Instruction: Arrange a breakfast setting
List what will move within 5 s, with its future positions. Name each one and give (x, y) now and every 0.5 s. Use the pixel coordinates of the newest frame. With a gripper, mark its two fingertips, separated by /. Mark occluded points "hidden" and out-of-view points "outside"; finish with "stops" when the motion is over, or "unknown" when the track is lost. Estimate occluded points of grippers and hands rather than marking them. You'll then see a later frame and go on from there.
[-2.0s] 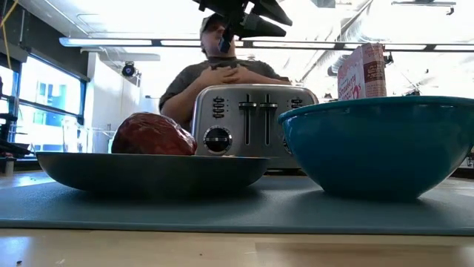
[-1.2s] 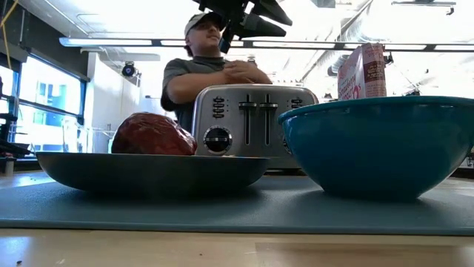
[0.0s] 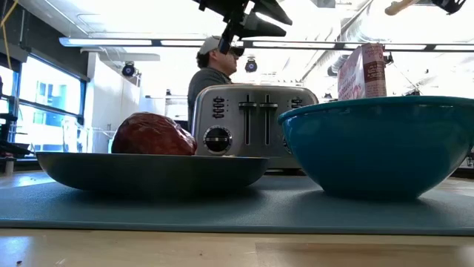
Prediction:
slotted spatula with wooden handle: (424, 2) (446, 8) (444, 5) (427, 1) (398, 2) (394, 16) (430, 53) (422, 93) (434, 117) (447, 142) (453, 161)
robot's left gripper: (286, 32)/(292, 24) (286, 32)/(292, 24) (286, 32)/(292, 24) (286, 32)/(292, 24) (287, 32)/(292, 24) (286, 33)/(292, 25) (286, 35)/(291, 26) (282, 39)/(287, 31) (280, 32)/(286, 24) (277, 39)/(282, 31) (279, 36)/(284, 28)
robot's right gripper: outside outside outside outside outside outside (435, 35)/(435, 35) (434, 81)/(434, 81) (432, 107)/(432, 107) (435, 149)/(435, 149) (435, 172)/(435, 172)

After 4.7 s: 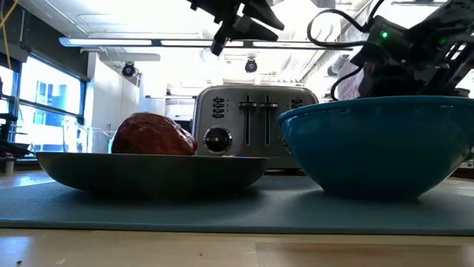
slotted spatula with wooden handle: (452, 152) (453, 166) (452, 175) (448, 182) stops
robot's right gripper: (434, 160)/(434, 161) (432, 176)/(430, 177) (425, 181)/(418, 187) (429, 177)/(419, 186) (439, 154)/(430, 166) (464, 126)/(461, 141) (412, 135)/(420, 143) (384, 130)/(395, 138) (374, 131)/(392, 141) (363, 120)/(388, 131) (359, 123)/(384, 127)

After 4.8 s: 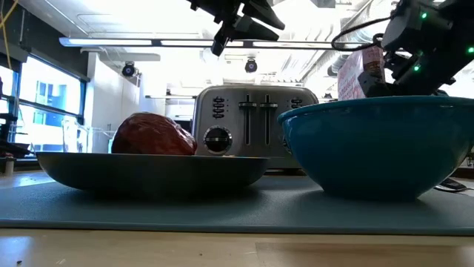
pink strawberry yogurt cereal bag: (363, 105) (364, 106) (364, 107) (364, 105) (365, 101) (369, 85) (373, 48) (378, 29) (374, 20) (375, 24) (381, 27)
robot's left gripper: (279, 37)/(284, 28) (279, 37)/(284, 28) (279, 37)/(284, 28) (279, 37)/(284, 28) (283, 29)/(288, 20) (283, 28)/(288, 19) (283, 29)/(288, 20) (276, 17)/(281, 7) outside outside outside
robot's right gripper: (358, 120)/(384, 127) (359, 128)/(385, 128) (365, 128)/(379, 128) (372, 131)/(373, 131) (383, 124)/(383, 124) (384, 95)/(384, 95) (389, 54)/(389, 54) (407, 25)/(407, 25) (409, 12)/(409, 12) (409, 15)/(409, 15) (432, 2)/(432, 2)

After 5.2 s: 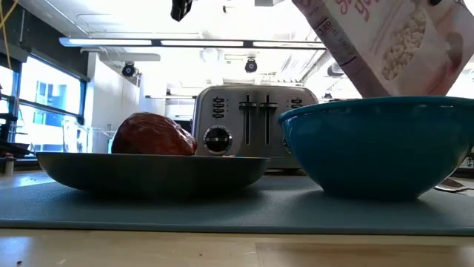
pink strawberry yogurt cereal bag: (385, 27) (366, 24) (348, 16) (355, 9) (361, 10) (361, 12) (360, 13) (358, 13) (355, 13) stops
robot's right gripper: (433, 1)/(433, 1) (410, 4)/(410, 4) (383, 4)/(383, 4) (378, 1)/(378, 1) (374, 2)/(374, 2) outside outside outside outside stops

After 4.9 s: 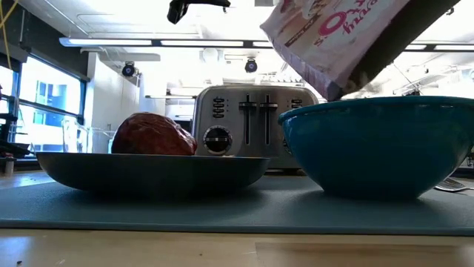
pink strawberry yogurt cereal bag: (354, 14) (348, 9) (352, 11) (360, 22) (356, 23) (354, 24) (346, 19) stops

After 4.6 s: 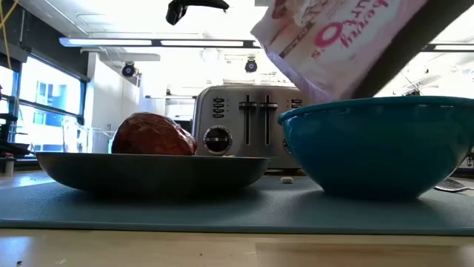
pink strawberry yogurt cereal bag: (352, 22) (348, 20) (345, 19) (347, 20) (352, 22) (358, 14) (352, 18) (358, 19) (360, 21) (354, 17) (349, 9)

